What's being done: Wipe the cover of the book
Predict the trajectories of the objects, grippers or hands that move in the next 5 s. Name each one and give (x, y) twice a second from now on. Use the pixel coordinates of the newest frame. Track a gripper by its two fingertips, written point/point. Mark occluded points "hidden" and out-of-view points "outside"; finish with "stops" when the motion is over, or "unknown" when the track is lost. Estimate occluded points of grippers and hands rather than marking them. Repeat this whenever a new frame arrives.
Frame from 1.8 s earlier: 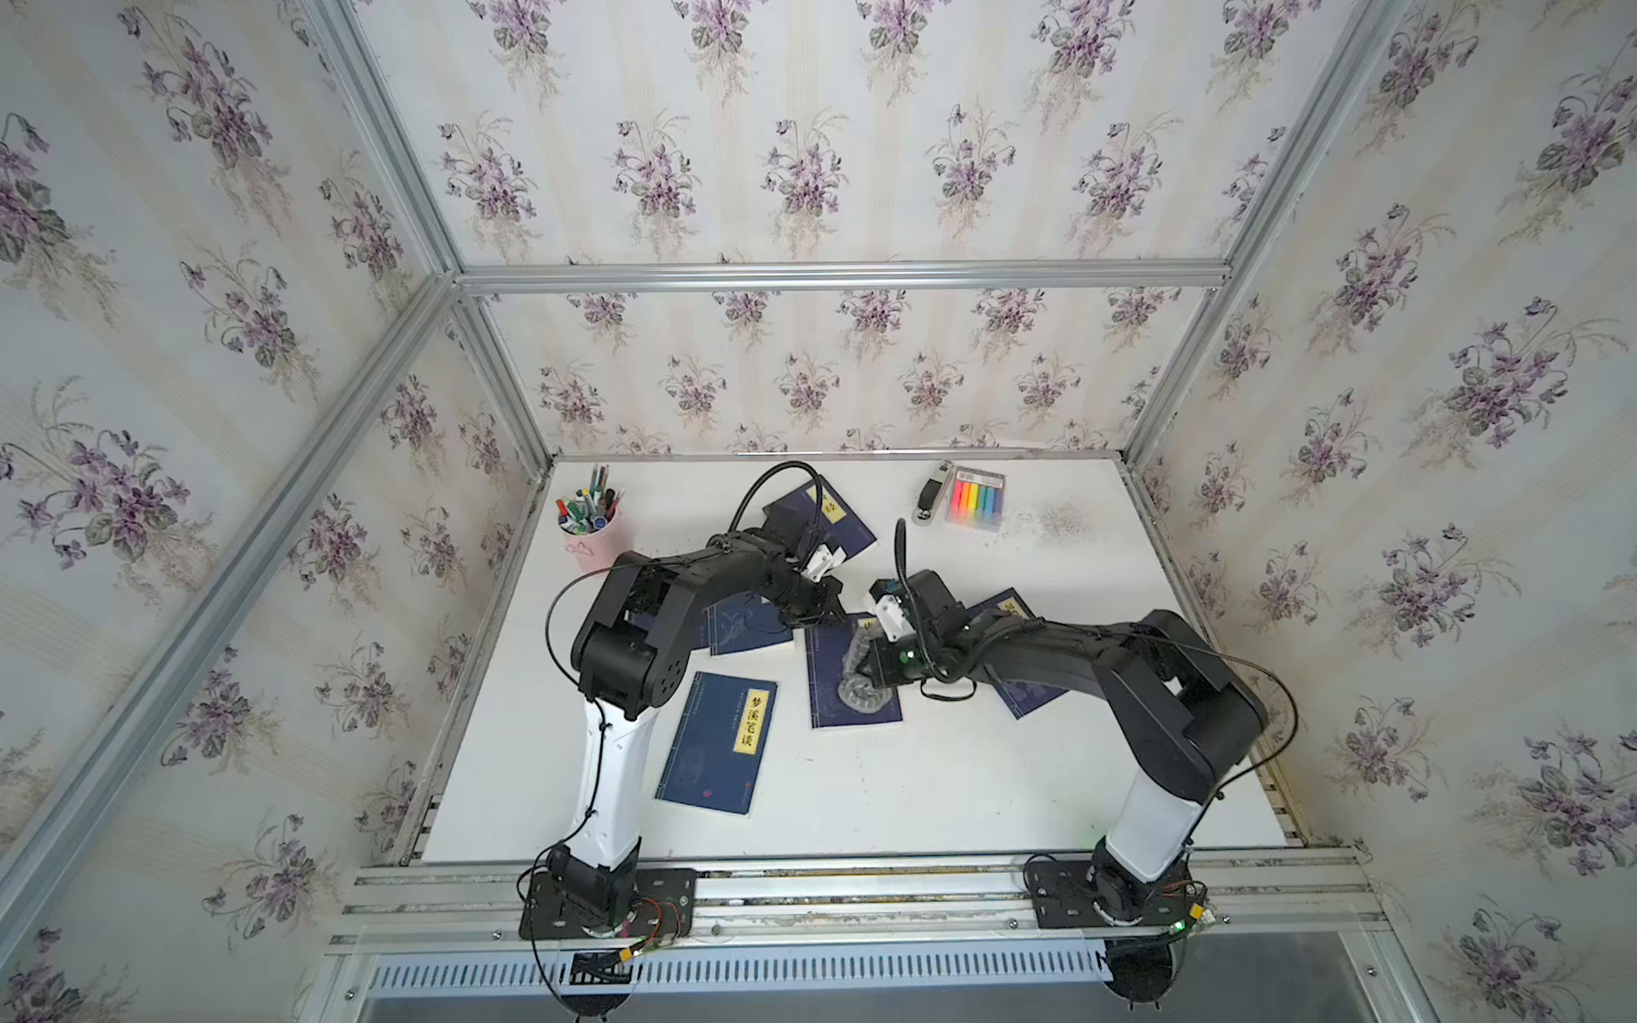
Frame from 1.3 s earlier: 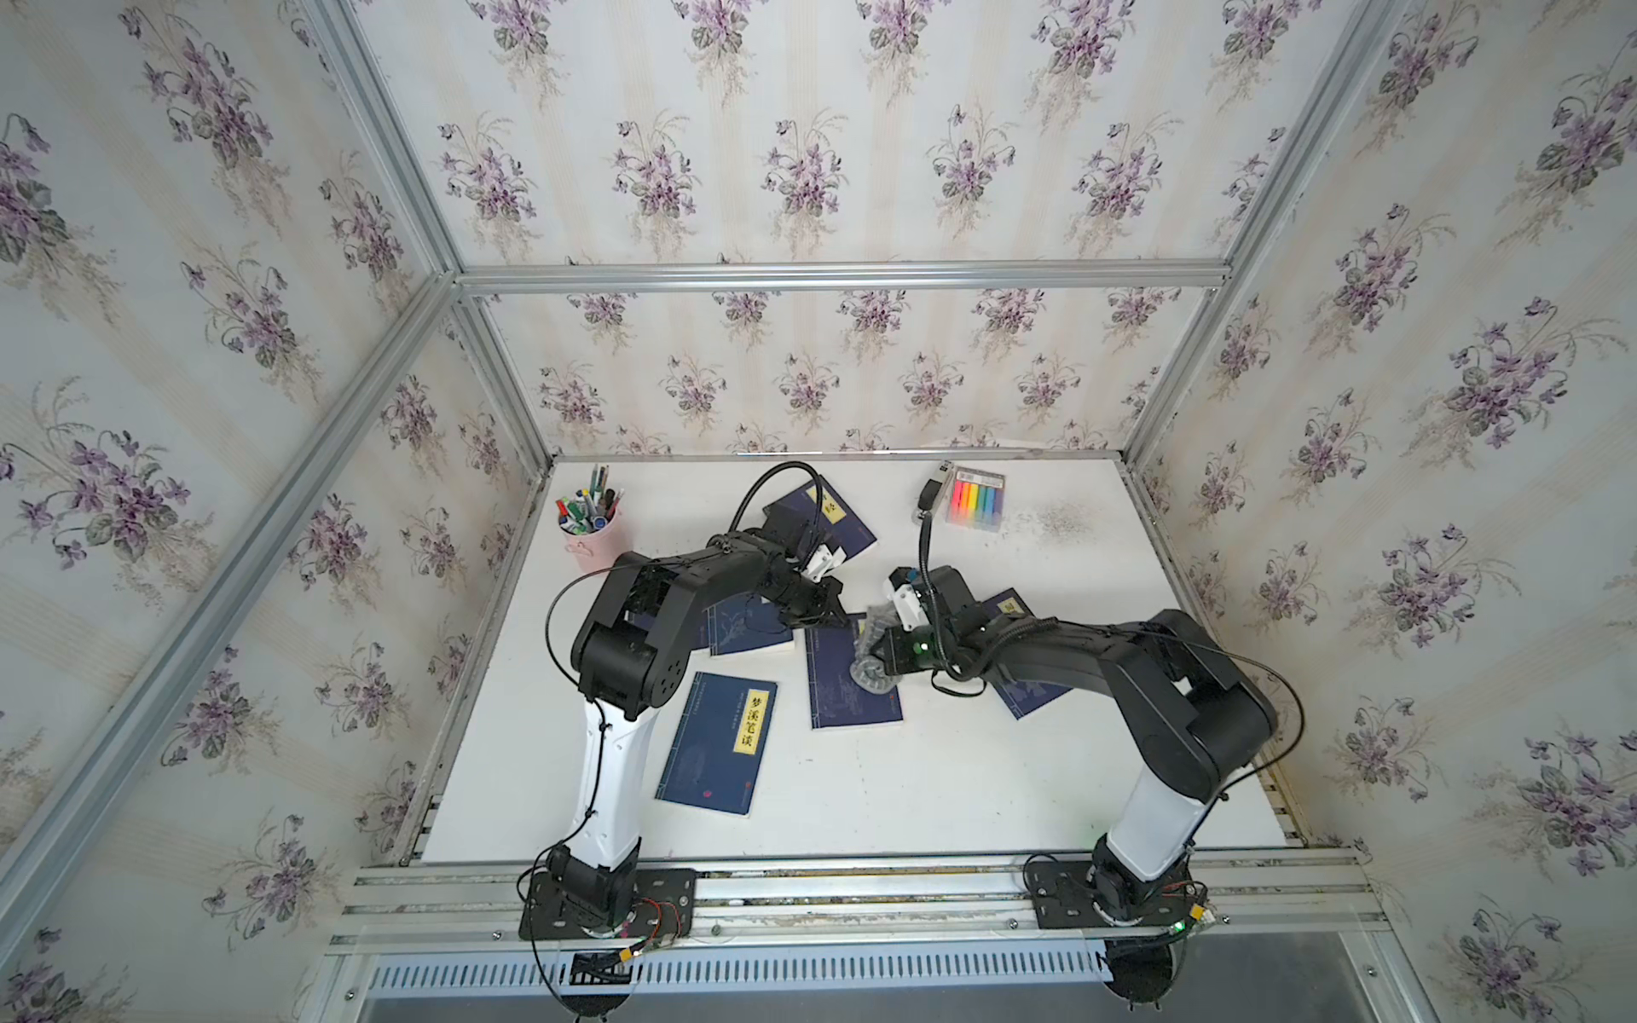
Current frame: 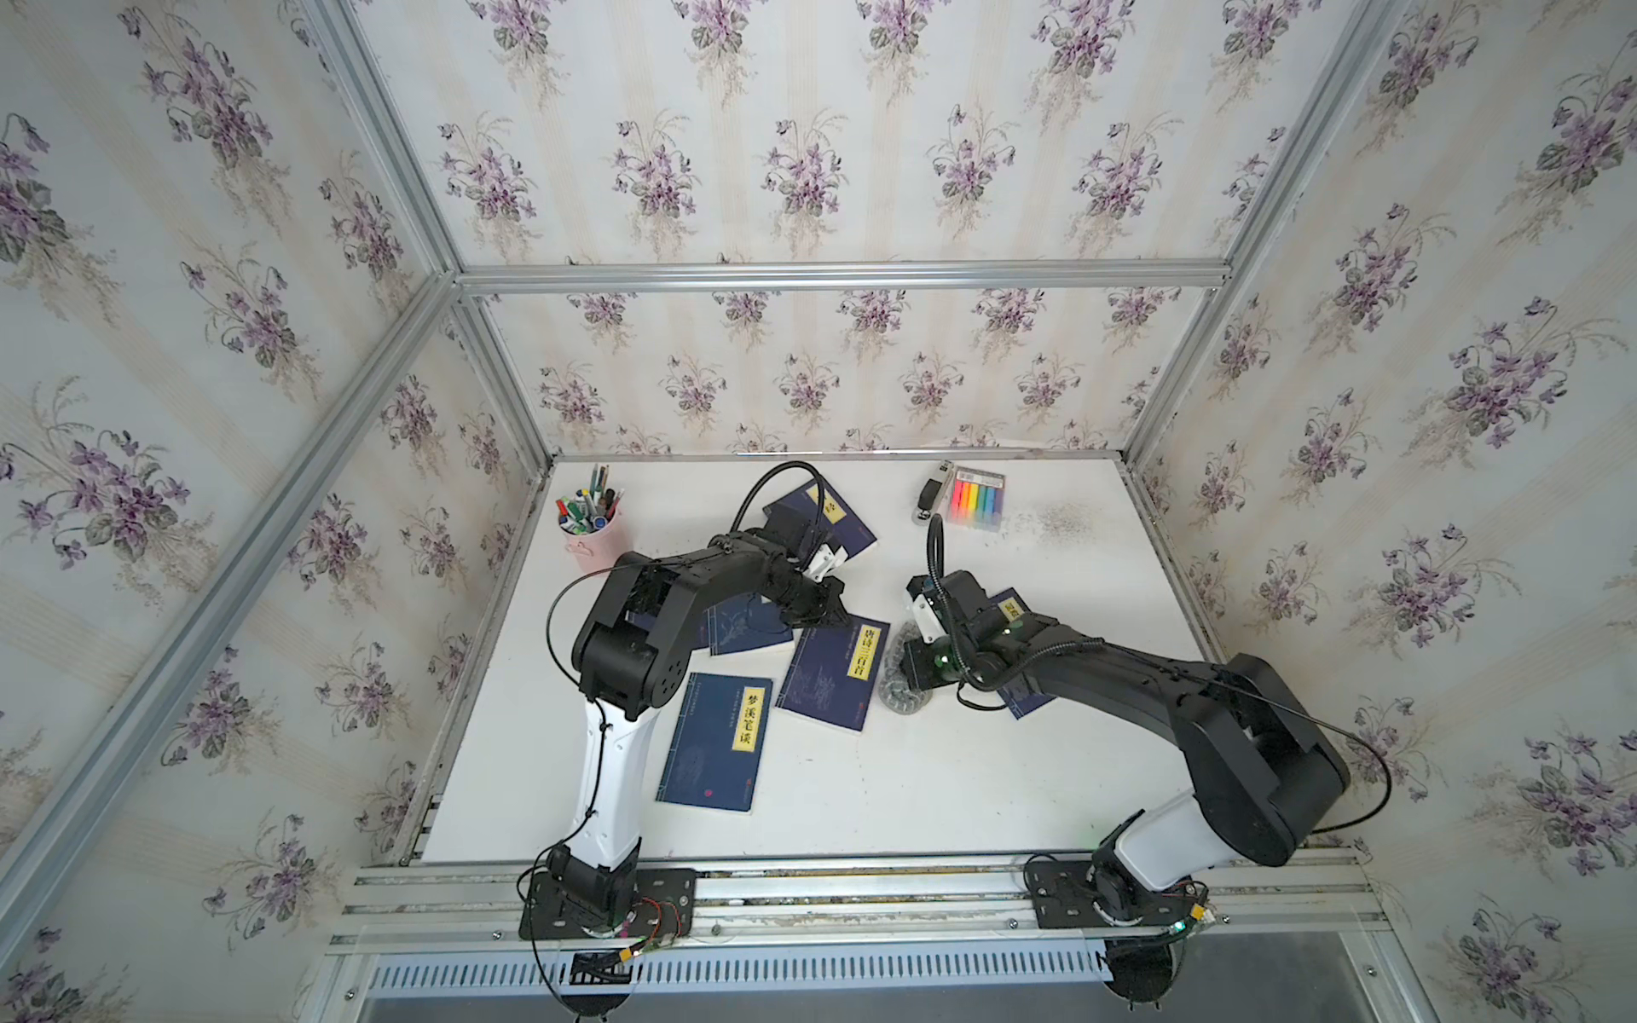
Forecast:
grey cloth: (903, 680) (865, 670) (852, 668) (852, 668) (850, 672) (844, 678) (839, 683) (839, 689) (844, 681) (849, 669) (852, 660)
robot's right gripper: (904, 666)/(904, 666) (864, 641)/(865, 641) (843, 647)/(873, 638) (839, 644)/(881, 621) (829, 646)/(861, 612) (838, 686)/(865, 653) (840, 690)/(846, 683) (839, 673)/(840, 672) (850, 666)/(851, 666) stops

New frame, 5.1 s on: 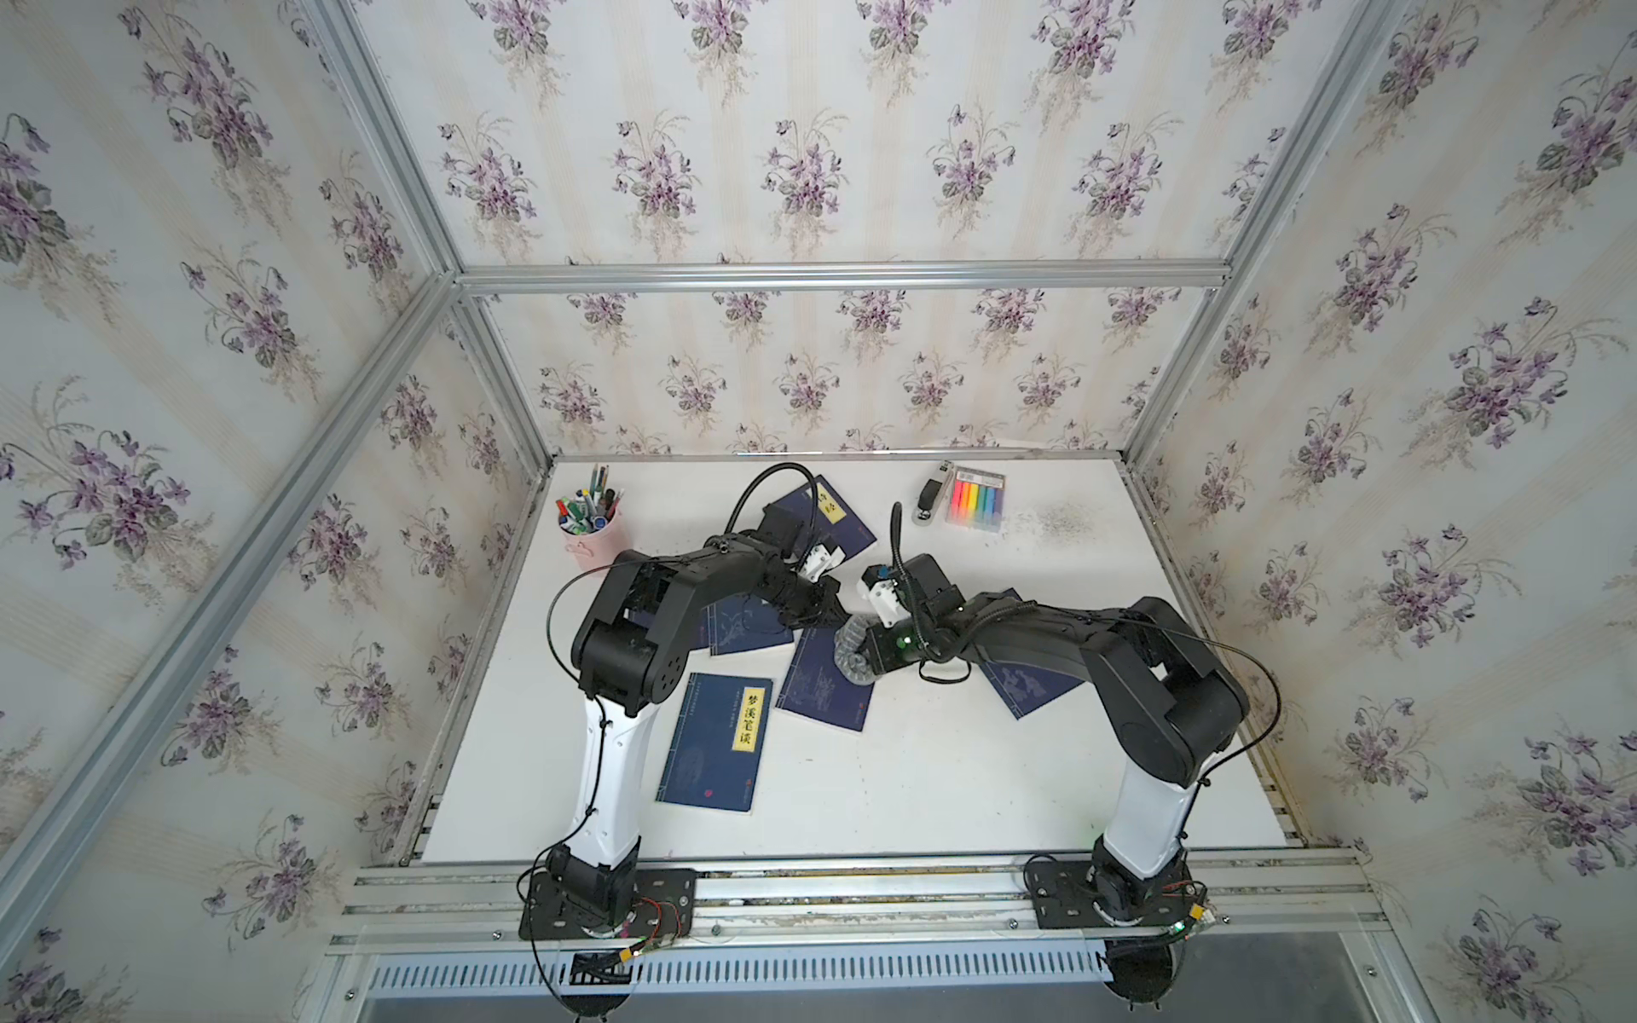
grey cloth: (857, 650) (857, 647) (862, 639) (866, 639) (866, 633) (877, 616) (857, 632) (885, 609) (873, 612) (861, 615) (860, 605)
dark navy book with yellow label: (831, 670) (831, 668) (834, 657) (845, 652) (853, 644) (862, 634) stops
robot's left gripper: (848, 632)/(848, 632) (823, 633)/(823, 633) (806, 680)/(806, 680) (815, 677)/(815, 677) (823, 672)/(823, 672) (832, 663)/(832, 663) stops
robot's right gripper: (861, 655)/(862, 654) (861, 651)/(862, 650) (867, 642)/(868, 642) (877, 639)/(879, 639) (851, 670)/(853, 669) (877, 619)/(878, 619) (852, 642)/(853, 642) (881, 614)/(882, 614) (862, 628)/(863, 628) (856, 614)/(856, 614) (869, 597)/(871, 597)

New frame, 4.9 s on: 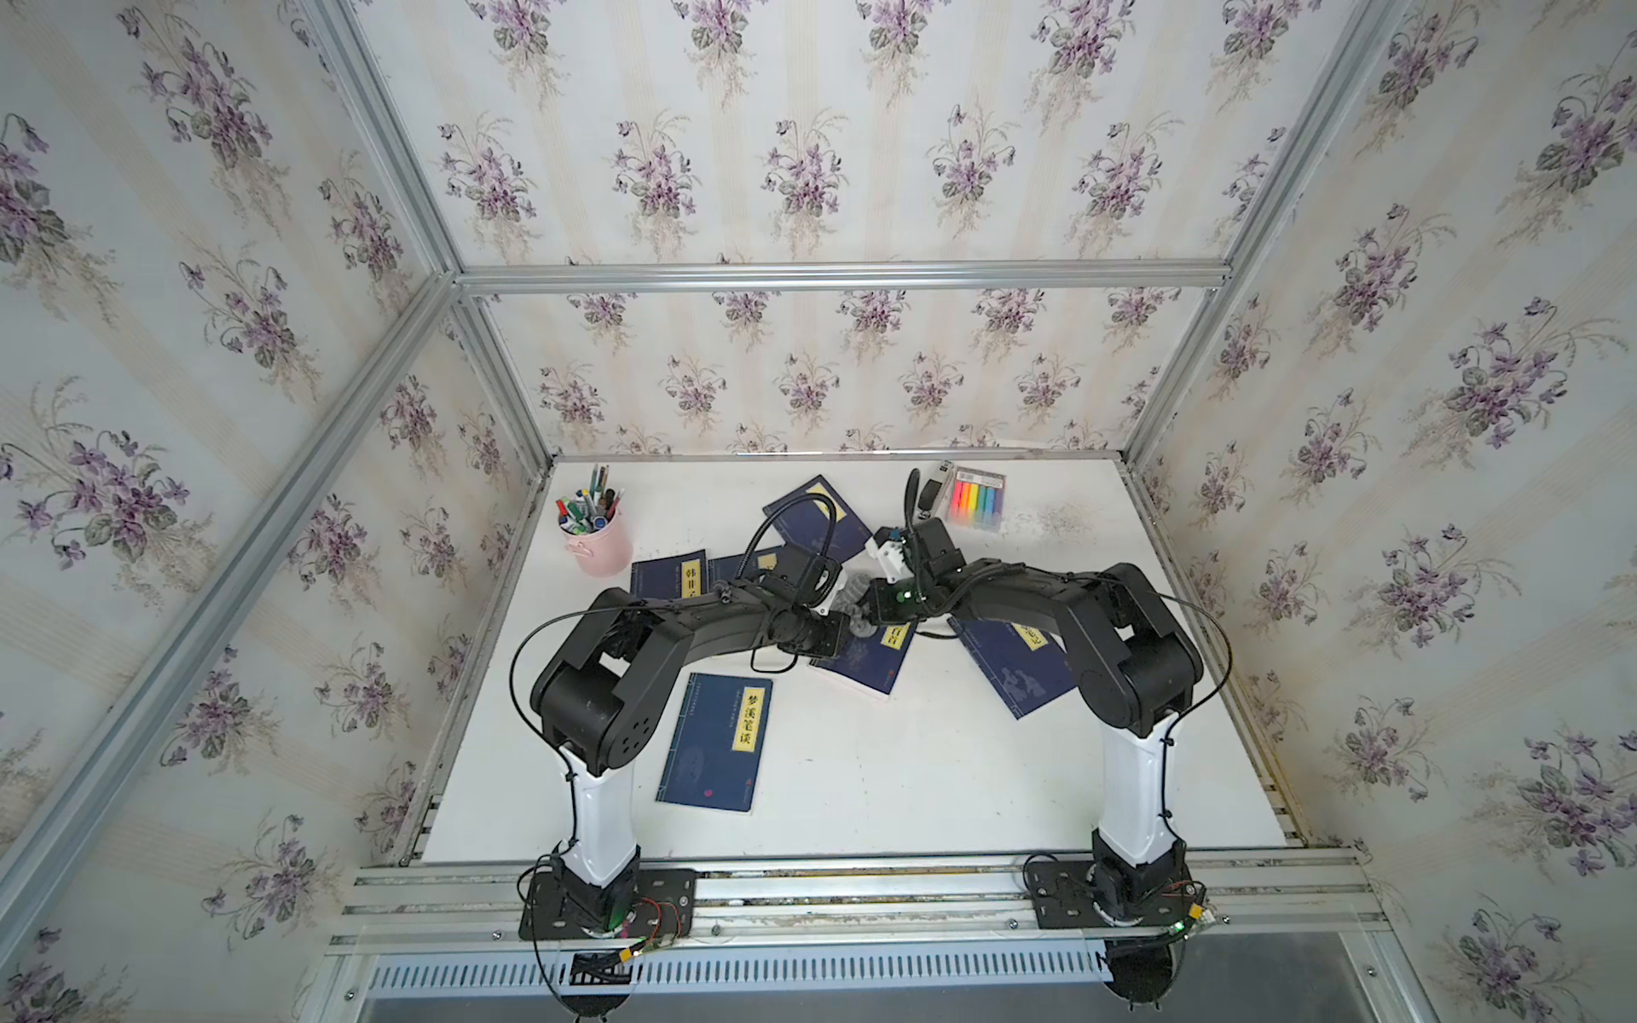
grey cloth: (859, 604) (862, 609) (880, 598) (897, 596) (886, 631) (853, 651) (829, 654) (854, 668) (880, 659) (905, 650) (910, 647)
robot's left gripper: (839, 657)/(839, 657) (841, 655)/(841, 655) (841, 655)/(841, 655) (822, 649)/(822, 649) (856, 610)/(856, 610) (863, 626)/(863, 626) (865, 626)/(865, 626) (869, 626)/(869, 626) (861, 623)/(861, 623) stops
robot's right gripper: (858, 611)/(859, 611) (858, 618)/(859, 618) (876, 599)/(877, 599) (897, 581)/(898, 581) (884, 654)/(885, 654) (836, 659)/(838, 659) (826, 651)/(827, 651) (841, 673)/(842, 673) (835, 672)/(836, 672) (890, 667)/(891, 667) (928, 648)/(929, 648)

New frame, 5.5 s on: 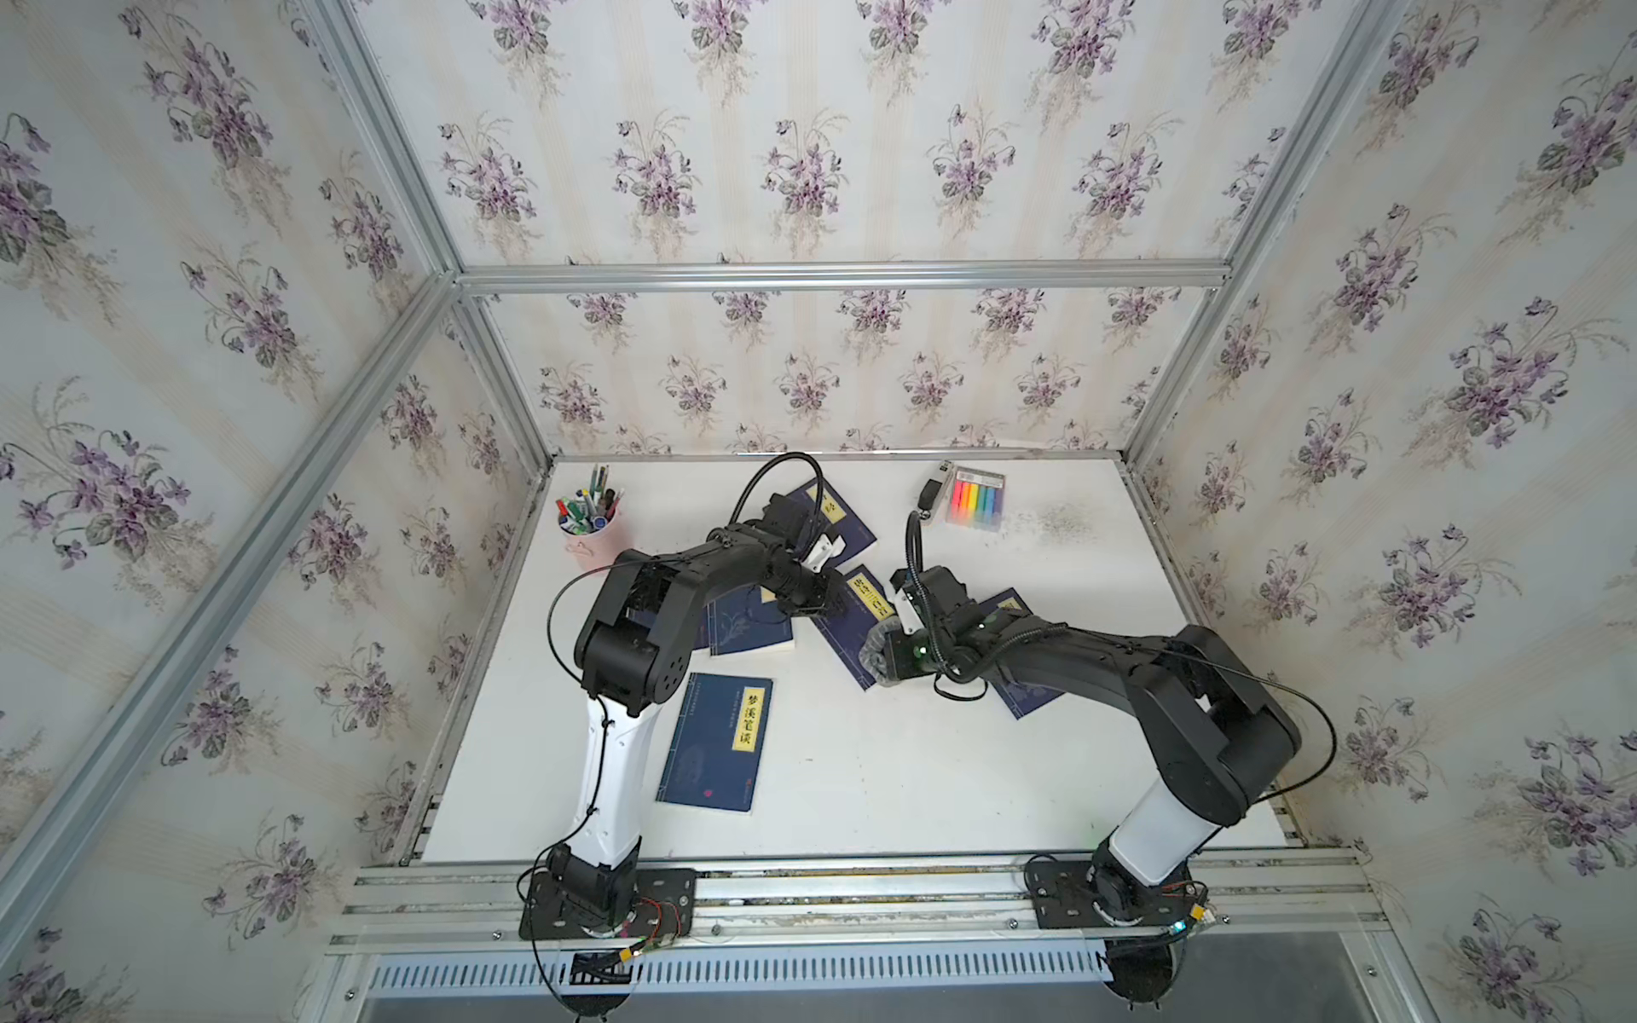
grey cloth: (883, 652) (860, 662) (854, 668) (838, 659) (855, 664) (881, 663) (896, 646) stops
blue book with yellow label: (716, 742) (716, 742) (716, 742) (716, 742) (716, 742) (716, 742) (716, 742) (716, 742) (722, 742) (783, 752) (798, 754)
robot's left gripper: (847, 614)/(847, 614) (852, 615)/(852, 615) (853, 616)/(853, 616) (854, 615)/(854, 615) (853, 612)/(853, 612) (832, 588)/(832, 588) (750, 656)/(778, 654) (667, 729)/(723, 719) (679, 738)/(734, 728) (770, 708)/(814, 700) (732, 703)/(777, 703)
robot's right gripper: (884, 656)/(885, 656) (862, 664)/(863, 663) (851, 664)/(852, 664) (831, 660)/(832, 660) (853, 673)/(854, 673) (905, 654)/(906, 654) stops

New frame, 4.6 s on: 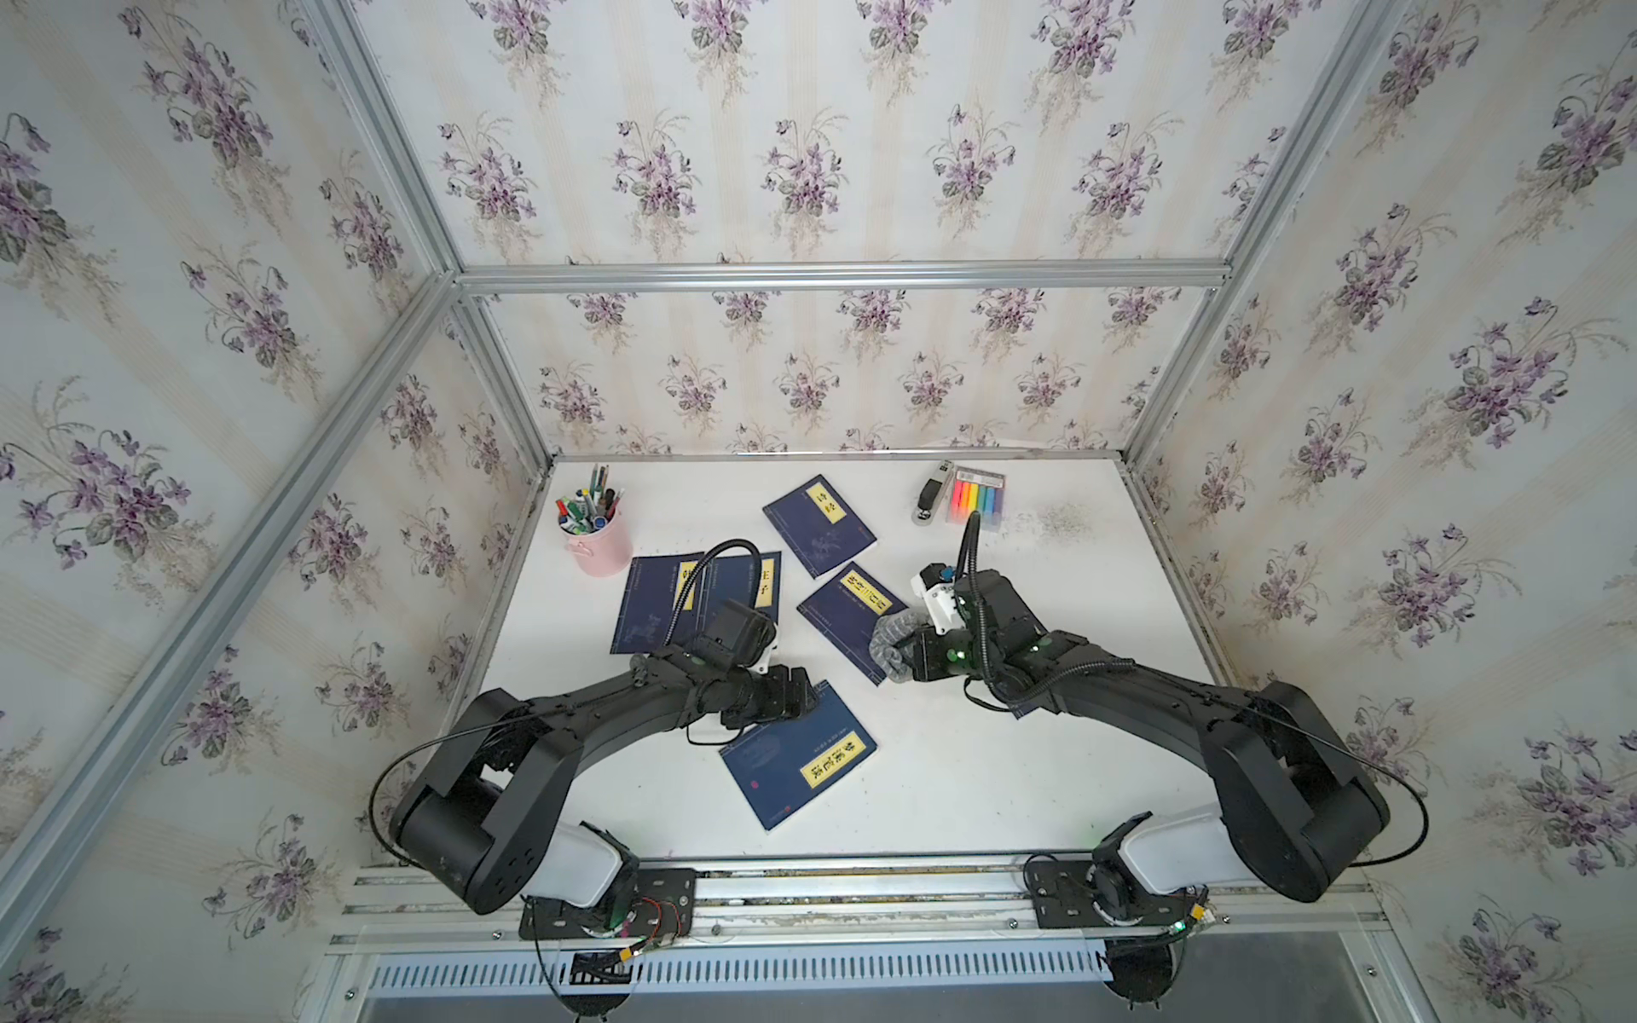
grey cloth: (895, 644) (899, 647) (904, 647) (919, 645) (926, 644) (929, 646) (925, 647) (920, 647) (905, 649) (895, 660) (873, 665)
blue book with yellow label: (798, 754) (798, 754) (798, 754) (798, 754) (787, 720) (784, 687) (787, 677) (797, 681) (827, 700) stops
robot's left gripper: (772, 712)/(817, 704) (736, 717)/(776, 718) (770, 763)/(815, 787) (768, 763)/(819, 796) (762, 747)/(815, 774) (767, 694)/(821, 705) (732, 669)/(788, 671) (729, 686)/(780, 681) (790, 734)/(833, 734) (806, 673)/(819, 673) (828, 665)/(828, 665)
robot's right gripper: (896, 648)/(897, 648) (897, 653)/(898, 653) (900, 650)/(901, 650) (918, 648)/(920, 648) (929, 649)/(930, 649) (929, 650)/(931, 650) (925, 653)/(926, 653) (919, 653)/(920, 653) (903, 653)/(904, 653) (895, 666)/(896, 666) (872, 674)/(874, 674)

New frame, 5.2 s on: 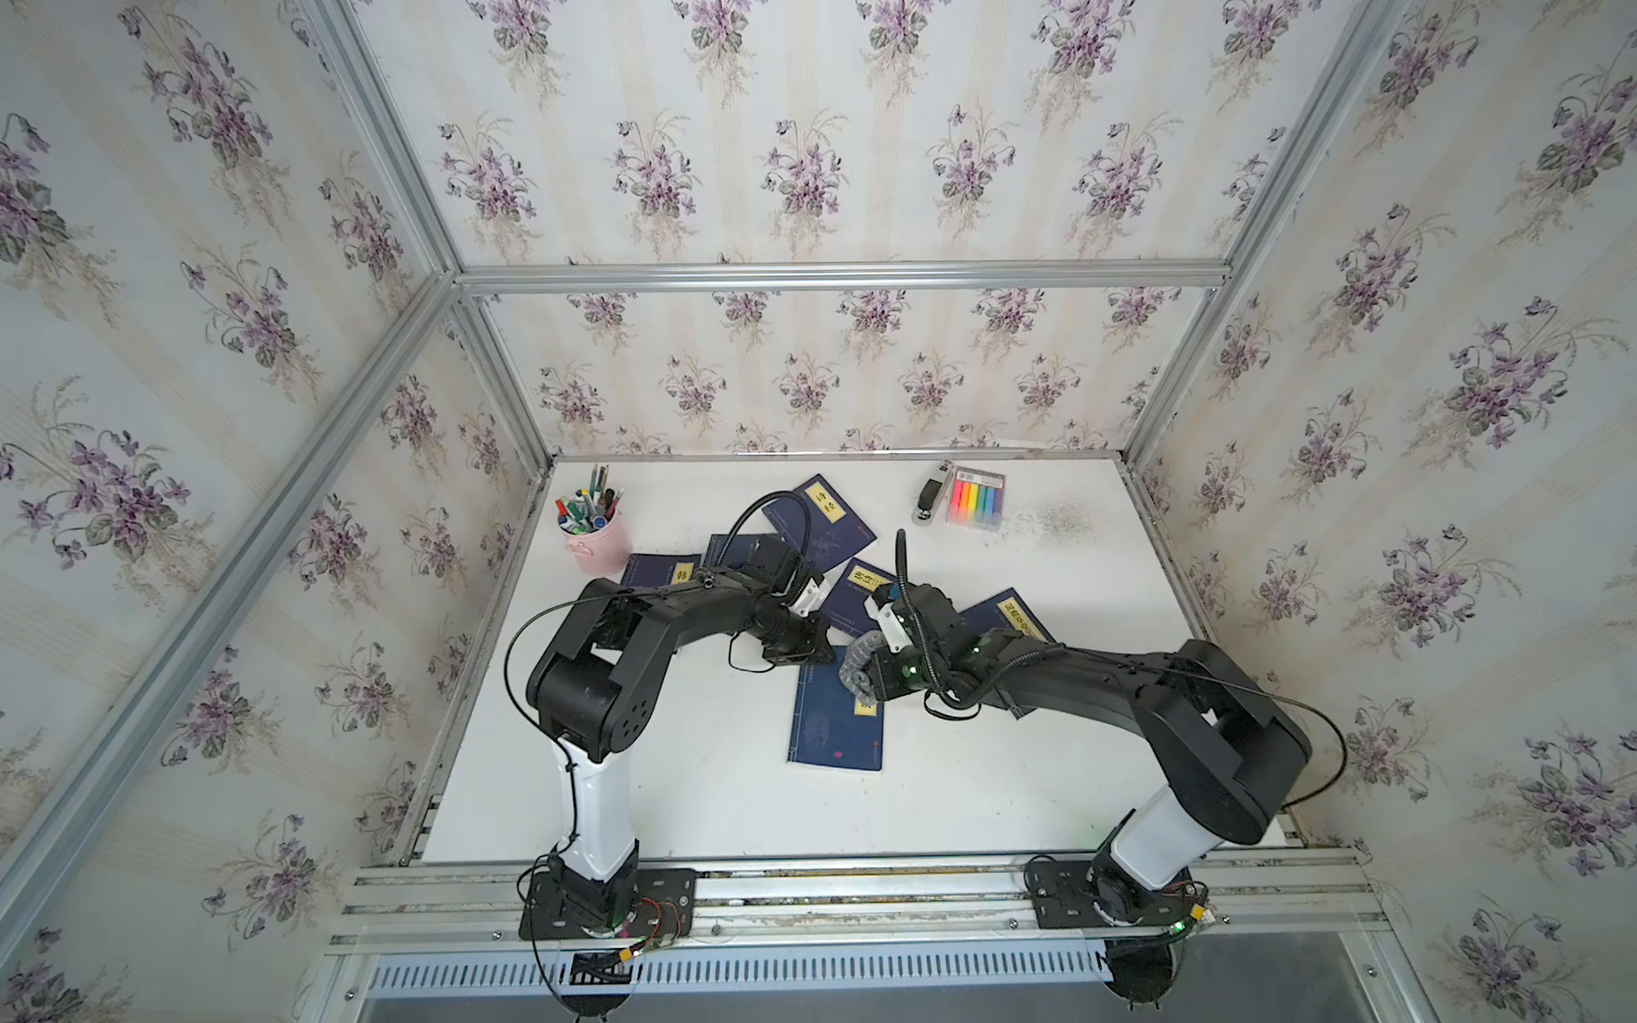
grey cloth: (864, 668) (854, 703) (866, 688) (877, 673) (871, 674) (866, 675) (853, 709) (852, 704) (849, 699) (849, 695) (842, 726)
robot's right gripper: (866, 671)/(867, 671) (852, 709)/(853, 709) (877, 692)/(877, 692) (879, 679)/(880, 679) (854, 751)/(855, 750) (867, 681)/(868, 681) (850, 752)/(851, 751) (863, 673)/(863, 673) (843, 741)/(843, 740) (858, 670)/(859, 670) (845, 733)/(846, 733)

